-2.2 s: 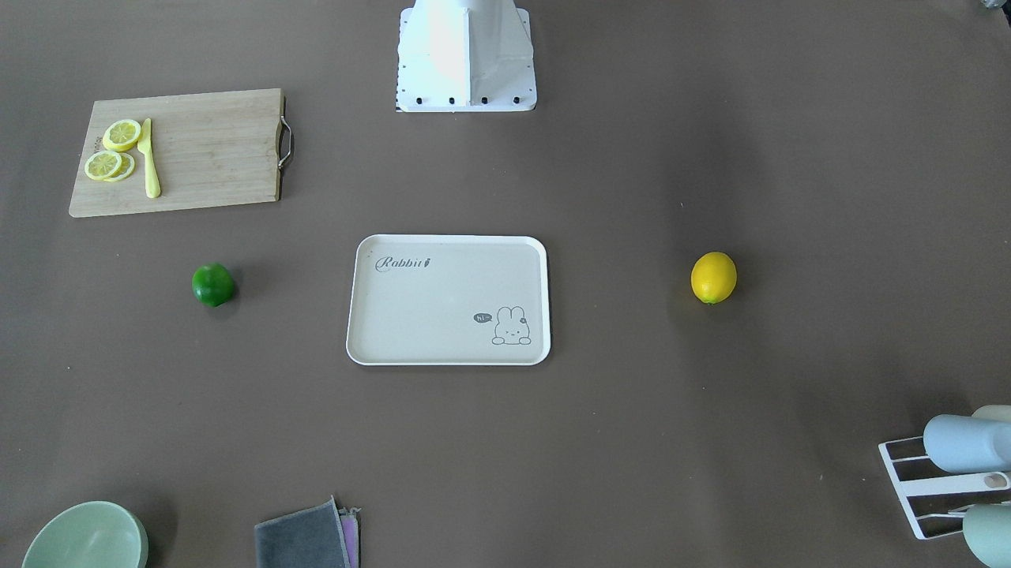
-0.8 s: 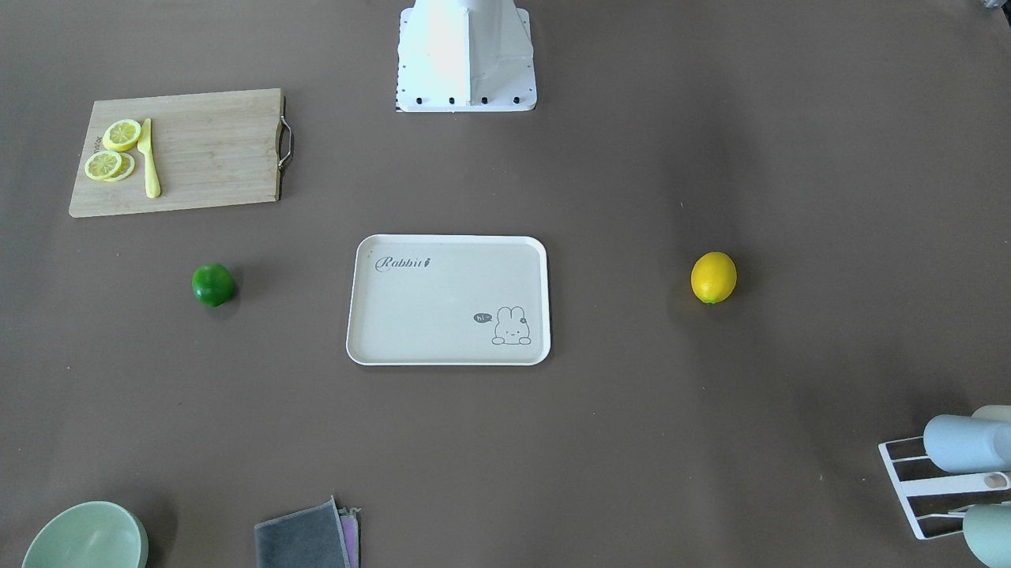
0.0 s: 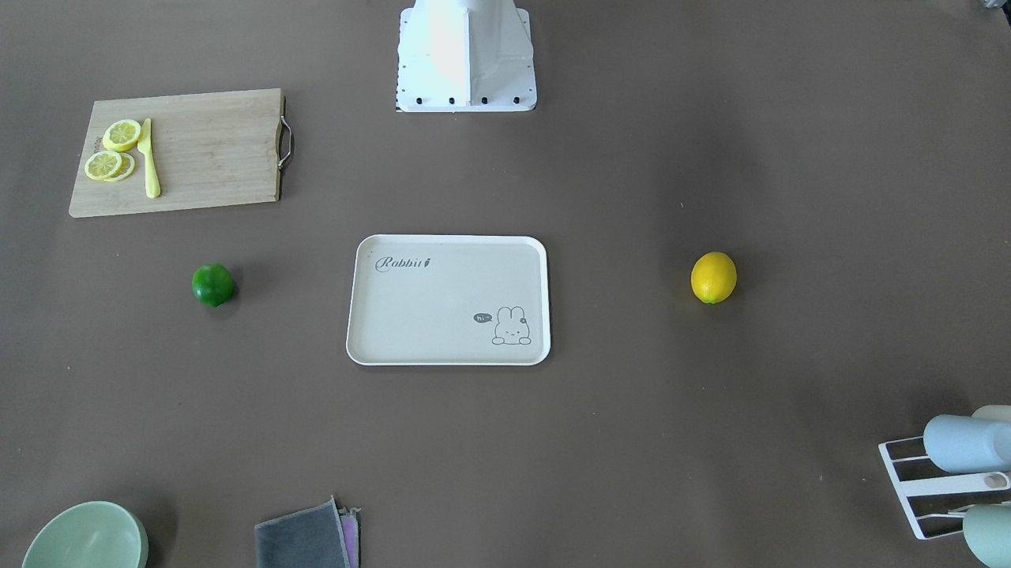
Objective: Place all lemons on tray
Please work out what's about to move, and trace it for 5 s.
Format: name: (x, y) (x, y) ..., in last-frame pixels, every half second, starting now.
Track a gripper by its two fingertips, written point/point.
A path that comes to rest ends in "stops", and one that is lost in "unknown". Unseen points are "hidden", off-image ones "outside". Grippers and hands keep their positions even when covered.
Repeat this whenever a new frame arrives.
robot's left gripper: outside outside outside/(1009, 205) (936, 249)/(878, 228) (856, 265)/(798, 243) (785, 274)/(730, 254) (751, 284)/(698, 265) (751, 289)/(699, 271) (746, 290)/(695, 273) (729, 295)/(688, 280) (723, 283)/(687, 268)
robot's right gripper: outside outside outside outside outside (31, 252)/outside (79, 257)/(16, 287) (111, 253)/(52, 283) (126, 251)/(68, 281) (131, 249)/(75, 279) (152, 249)/(96, 278)

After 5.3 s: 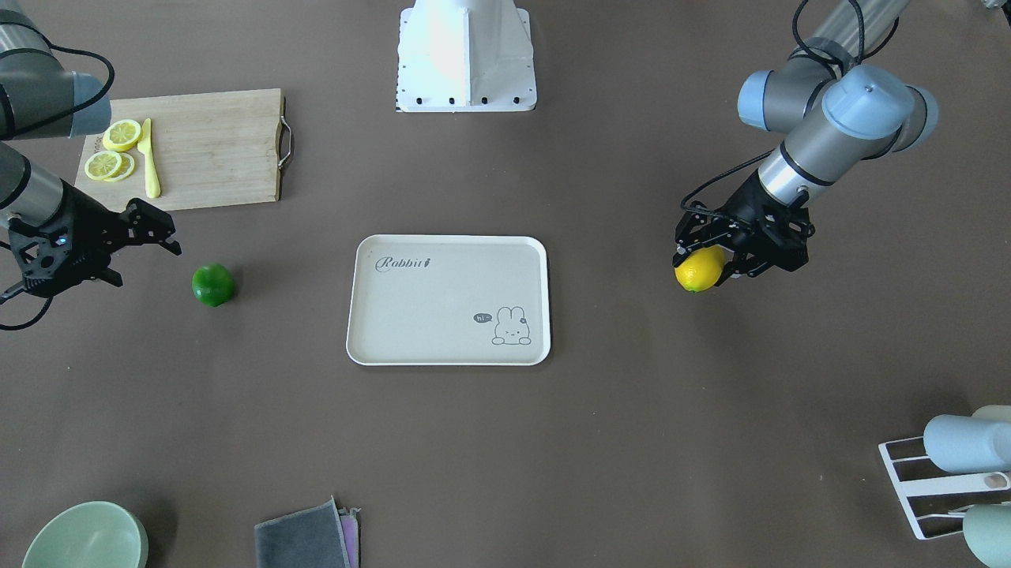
yellow lemon: (701, 268) (681, 267) (658, 269) (627, 269) (588, 266) (556, 267) (525, 270) (505, 279) (506, 287) stops
green lime: (213, 286) (213, 286) (213, 286) (213, 286) (213, 286) (240, 283) (273, 280) (328, 288) (371, 285) (387, 285) (392, 288)
robot's left gripper: (713, 284)/(676, 267) (699, 283)/(660, 266) (669, 283)/(628, 267) (639, 283)/(600, 267) (599, 279)/(561, 264) (562, 275)/(524, 261) (537, 282)/(499, 270) (518, 294)/(480, 284) (526, 301)/(475, 288) (575, 310)/(517, 296) (677, 309)/(616, 287)
robot's right gripper: (178, 253)/(123, 282) (220, 271)/(164, 298) (229, 281)/(174, 305) (246, 275)/(191, 294) (247, 275)/(193, 294) (244, 279)/(208, 293) (288, 276)/(255, 287) (353, 286)/(320, 297) (396, 283)/(363, 293) (413, 290)/(382, 299) (415, 291)/(360, 306)

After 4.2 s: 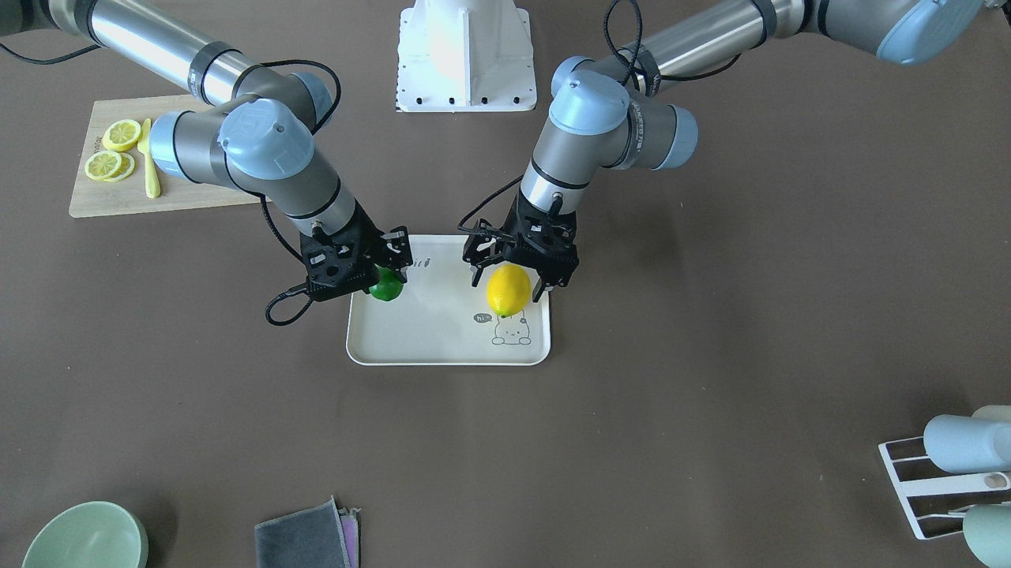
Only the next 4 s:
green lime: (384, 282) (389, 286) (394, 289) stops
robot's left gripper: (532, 302)/(476, 288) (610, 309)/(551, 292) (715, 310)/(652, 289) (848, 302)/(783, 281) (1002, 245)/(937, 229) outside outside outside outside
robot's right gripper: (403, 283)/(371, 293) (416, 293)/(382, 302) (391, 287)/(334, 304) (247, 280)/(183, 297) (27, 243)/outside outside outside stops

